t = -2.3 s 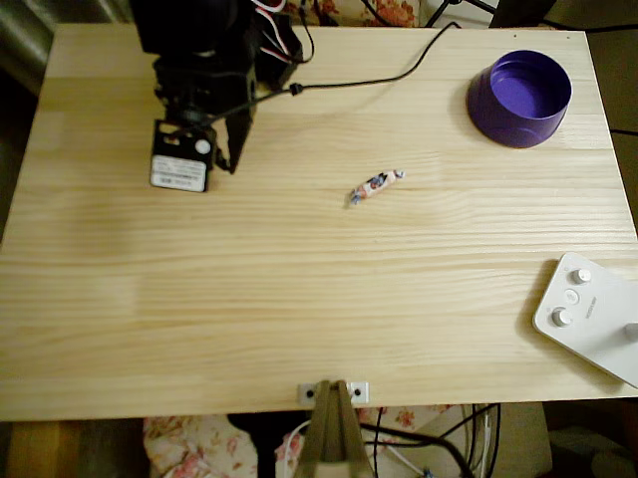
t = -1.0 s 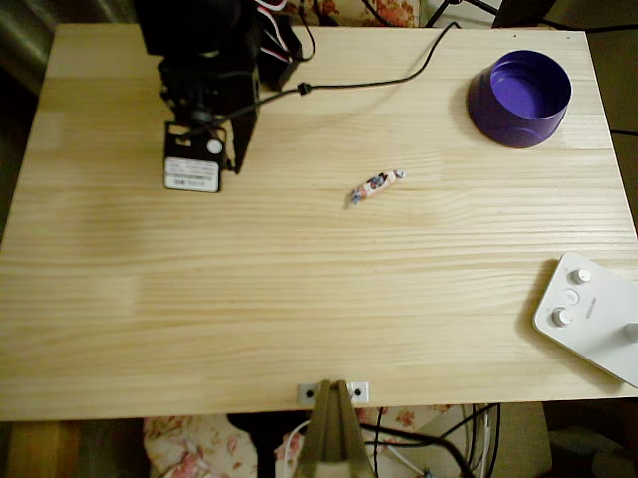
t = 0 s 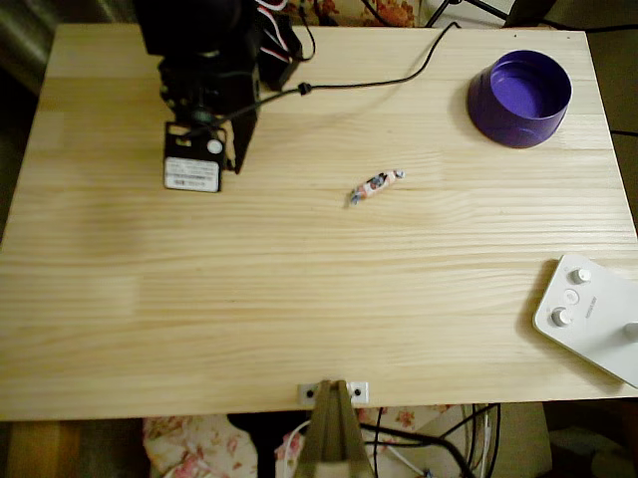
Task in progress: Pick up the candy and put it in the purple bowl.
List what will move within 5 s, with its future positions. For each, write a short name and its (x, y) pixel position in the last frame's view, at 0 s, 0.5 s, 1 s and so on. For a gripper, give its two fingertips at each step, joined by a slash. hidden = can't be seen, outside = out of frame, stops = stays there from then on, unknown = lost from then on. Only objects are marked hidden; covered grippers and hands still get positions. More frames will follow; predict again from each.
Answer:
gripper: (236, 172)/(236, 172) (229, 168)/(229, 168) (231, 149)/(231, 149) (284, 125)/(284, 125) (342, 118)/(342, 118) (387, 103)/(387, 103) (405, 115)/(406, 119) (393, 134)/(400, 153) (397, 160)/(403, 180) (389, 167)/(394, 188) (385, 171)/(390, 192)

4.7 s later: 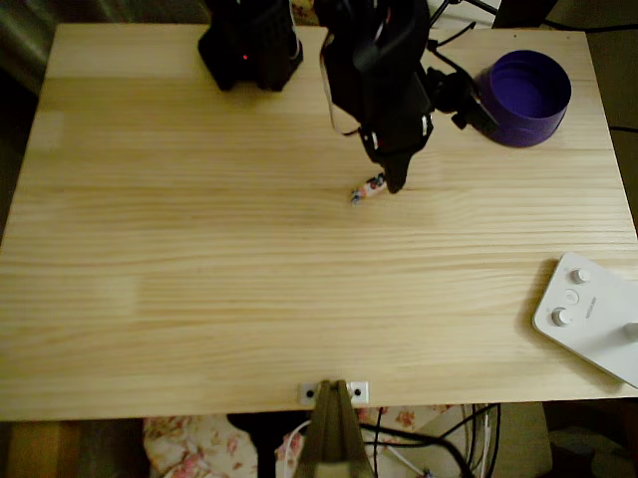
wrapped candy: (378, 185) (378, 185) (376, 190) (375, 194) (371, 187) (367, 184) (359, 171) (397, 135) (445, 96) (491, 61) (528, 48)
gripper: (389, 169)/(393, 190) (388, 171)/(393, 191) (380, 181)/(384, 202) (379, 184)/(383, 204) (377, 186)/(379, 194) (379, 187)/(380, 194) (367, 172)/(365, 181) (392, 156)/(390, 164) (445, 99)/(445, 108) (514, 57)/(516, 66) (559, 35)/(563, 43)

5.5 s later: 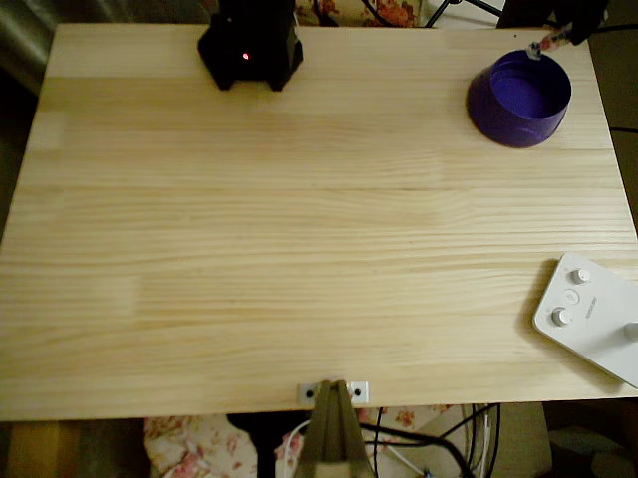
wrapped candy: (565, 35) (585, 34) (565, 71) (516, 104) stops
gripper: (592, 19)/(597, 27) (616, 18)/(622, 25) (611, 23)/(620, 36) (597, 31)/(608, 49) (576, 65)/(577, 70) (492, 105)/(492, 105) (344, 170)/(344, 170) (224, 197)/(224, 197) (207, 172)/(207, 172) (208, 173)/(208, 173) (216, 170)/(216, 170)

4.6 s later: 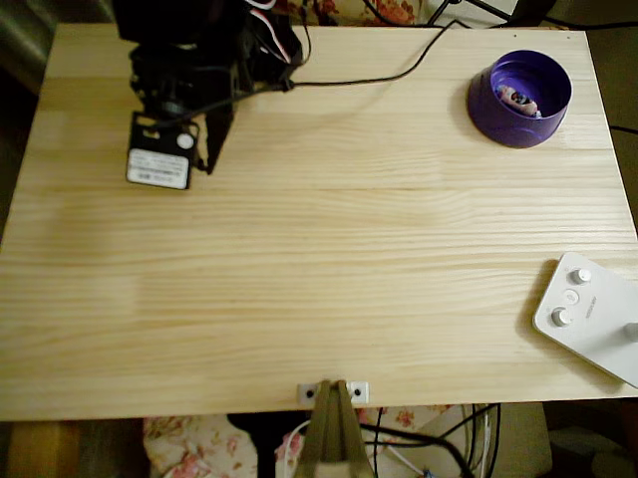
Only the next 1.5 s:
gripper: (208, 173)/(208, 173) (217, 170)/(216, 170) stops

